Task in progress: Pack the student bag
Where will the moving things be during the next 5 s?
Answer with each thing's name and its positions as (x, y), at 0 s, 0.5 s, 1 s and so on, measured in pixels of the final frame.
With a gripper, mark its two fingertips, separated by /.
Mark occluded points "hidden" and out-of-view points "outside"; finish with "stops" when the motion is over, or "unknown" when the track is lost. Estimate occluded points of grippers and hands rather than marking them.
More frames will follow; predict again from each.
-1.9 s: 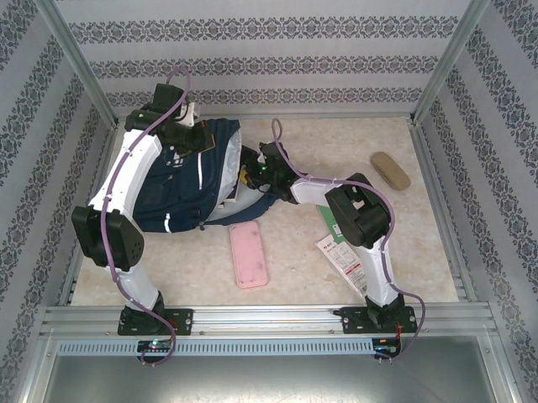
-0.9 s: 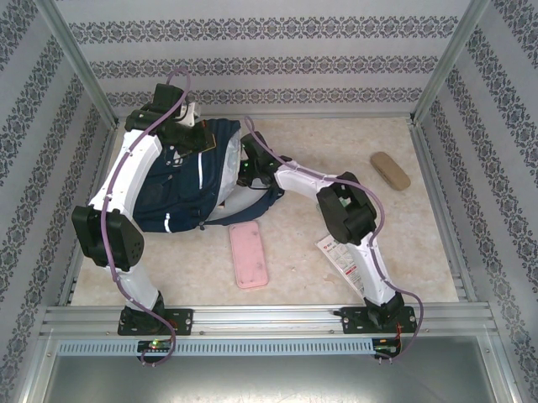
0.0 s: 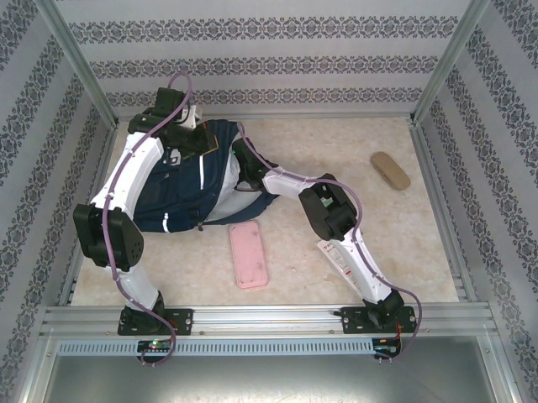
navy backpack: (198, 179) (199, 179) (211, 182) (223, 185) (208, 184) (205, 185) (202, 183) stops
green book: hidden hidden (340, 221) (340, 221) (340, 221) (340, 221) (331, 213) (320, 202) stops
white stationery pack with barcode: (349, 267) (349, 267) (349, 267) (349, 267) (349, 267) (349, 267) (347, 258) (345, 244) (346, 245) stops
robot's left gripper: (216, 147)/(216, 147) (213, 147)/(213, 146) (216, 152)/(216, 152) (228, 153)/(230, 152) (216, 156)/(225, 154) (235, 154)/(252, 151) (280, 179)/(295, 178) (293, 184)/(307, 183) (294, 191)/(308, 190) (302, 194)/(312, 192) (304, 192)/(313, 187)
robot's right gripper: (203, 173)/(209, 179) (216, 175)/(227, 184) (243, 176)/(264, 188) (305, 193)/(328, 207) (290, 203)/(314, 214) (324, 196)/(348, 211) (327, 206)/(347, 222) (323, 195)/(343, 208) (327, 210)/(342, 220) stops

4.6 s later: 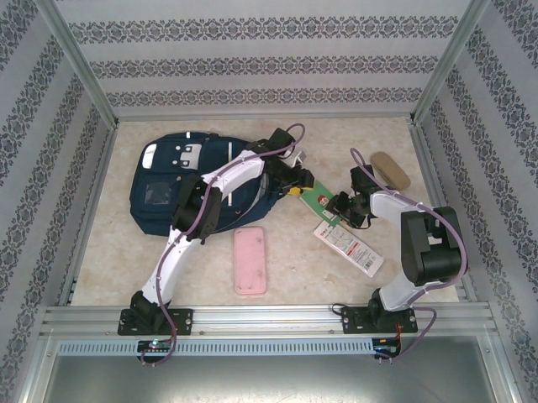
green book: (322, 203) (320, 203) (317, 201) (315, 198) (317, 195) (317, 191) (317, 168) (318, 163) (319, 163) (319, 166) (314, 170)
robot's left gripper: (303, 193)/(313, 189) (303, 193)/(313, 189) (292, 197)/(303, 196) (290, 196)/(302, 196) (304, 190)/(313, 185) (307, 190)/(310, 189) (306, 167)/(309, 164) (308, 159)/(311, 156) (301, 162)/(305, 158) (247, 164)/(261, 164) (238, 177)/(248, 180)
robot's right gripper: (329, 210)/(340, 218) (329, 210)/(340, 218) (326, 196)/(336, 202) (325, 201)/(334, 206) (327, 199)/(337, 204) (323, 192)/(336, 200) (328, 170)/(342, 184) (321, 155)/(324, 171) (323, 158)/(323, 161) (326, 163)/(326, 166) (319, 169)/(320, 172)

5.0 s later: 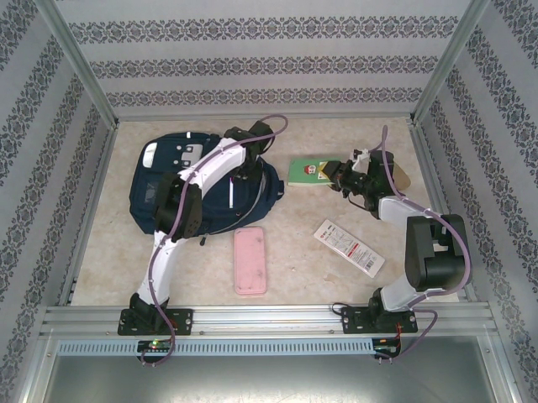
green book: (314, 170) (297, 172) (261, 173) hidden hidden hidden hidden hidden hidden hidden hidden
robot's left gripper: (238, 177)/(248, 180) (240, 167)/(241, 167) (222, 144)/(223, 144) stops
robot's right gripper: (319, 169)/(320, 172) (301, 169)/(302, 172) (263, 171)/(264, 173) (228, 166)/(230, 168) (224, 166)/(235, 174) (224, 170)/(237, 178) (216, 170)/(235, 181) (234, 169)/(246, 176) (223, 168)/(230, 172) (216, 165)/(232, 174) (244, 166)/(265, 178)

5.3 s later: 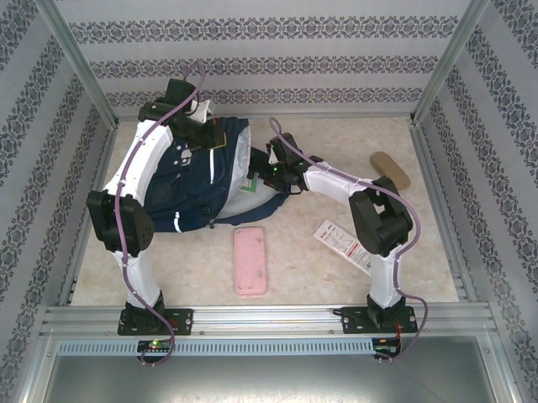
pink pencil case: (250, 260) (250, 260) (250, 260) (250, 260) (250, 260) (250, 260) (250, 259) (284, 227) (293, 225) stops
robot's right gripper: (243, 173)/(264, 183) (236, 176)/(255, 184) (212, 167)/(227, 175) (221, 172)/(234, 178) (234, 177)/(248, 183) (256, 208)/(267, 209) (248, 243)/(250, 242) (278, 213)/(284, 213) (273, 224)/(301, 219) (283, 238)/(310, 232) (281, 237)/(308, 230)

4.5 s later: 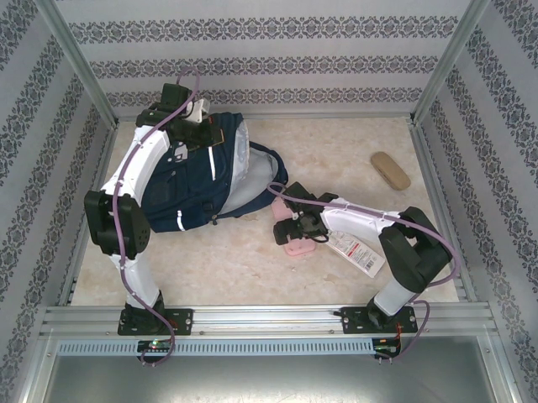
pink pencil case: (293, 225) (291, 225) (292, 226) (292, 219) (271, 181) (258, 171) (253, 177) (251, 181) (245, 182) (236, 182) (228, 182)
robot's right gripper: (283, 238)/(310, 231) (281, 237)/(308, 230) (281, 240)/(308, 231) (286, 236)/(311, 228) (261, 192)/(287, 190) (241, 173)/(265, 176) (237, 180)/(264, 184) (252, 182)/(269, 186) (236, 184)/(246, 187) (228, 184)/(245, 188) (260, 174)/(280, 179)

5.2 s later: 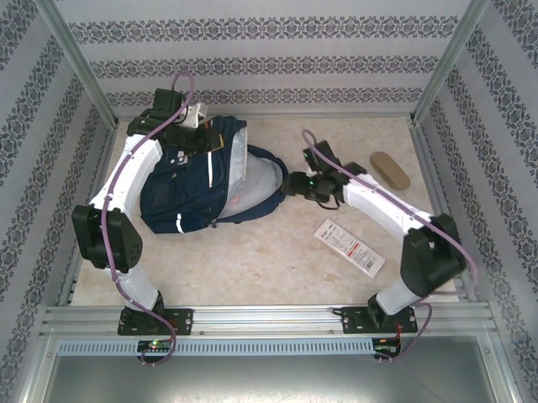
white stationery pack with barcode: (350, 248) (349, 247) (339, 241) (326, 234) (321, 234) (314, 234) (307, 234) (308, 230) (308, 226) (302, 214) (293, 198)
robot's left gripper: (221, 145)/(222, 144) (222, 146)/(222, 145) (222, 158)/(232, 155) (254, 195)/(264, 193) (294, 234)/(298, 233) (294, 239)/(296, 239) (294, 239)/(296, 239) (285, 193)/(294, 193) (249, 179)/(260, 181) (251, 179)/(251, 179) (229, 152)/(229, 152)
robot's right gripper: (288, 188)/(309, 193) (325, 235)/(345, 243) (296, 220)/(315, 228) (318, 213)/(338, 221) (324, 226)/(343, 234) (313, 232)/(328, 240) (311, 234)/(311, 234) (315, 230)/(315, 230) (315, 226)/(315, 226) (312, 220)/(312, 220) (287, 188)/(287, 188)

